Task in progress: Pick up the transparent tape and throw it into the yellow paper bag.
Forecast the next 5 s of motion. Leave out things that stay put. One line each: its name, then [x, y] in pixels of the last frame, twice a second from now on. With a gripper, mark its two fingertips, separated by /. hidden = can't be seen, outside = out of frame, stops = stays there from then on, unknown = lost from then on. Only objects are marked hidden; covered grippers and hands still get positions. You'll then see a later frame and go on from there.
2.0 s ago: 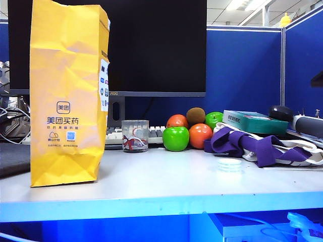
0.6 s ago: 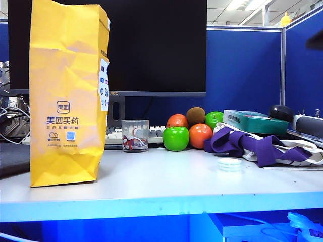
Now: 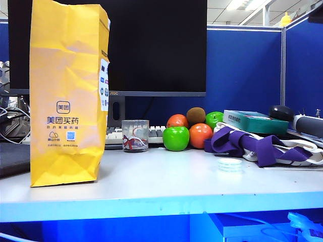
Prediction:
transparent tape roll: [230, 164] [230, 164] [230, 164] [230, 164] [230, 164] [230, 164] [230, 164] [230, 165] [206, 107] [174, 20] hidden
robot's left gripper: outside outside outside outside [176, 13]/outside [176, 14]/[203, 0] [176, 14]/[203, 0] [175, 16]/[202, 1] outside outside outside
robot's right gripper: [314, 15]/outside [263, 49]/[301, 56] [229, 79]/[261, 79] [217, 129]/[247, 129] [212, 149]/[241, 150] [211, 157]/[240, 157] [212, 166]/[241, 167] [221, 167]/[236, 168] [198, 107]/[211, 110] [163, 8]/[173, 20] outside

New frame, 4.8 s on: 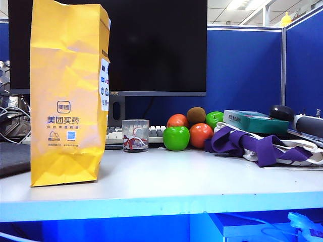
robot's right gripper: outside outside outside/[95, 8] outside outside outside [267, 46]/[303, 52] [275, 82]/[311, 86] [293, 102]/outside outside outside

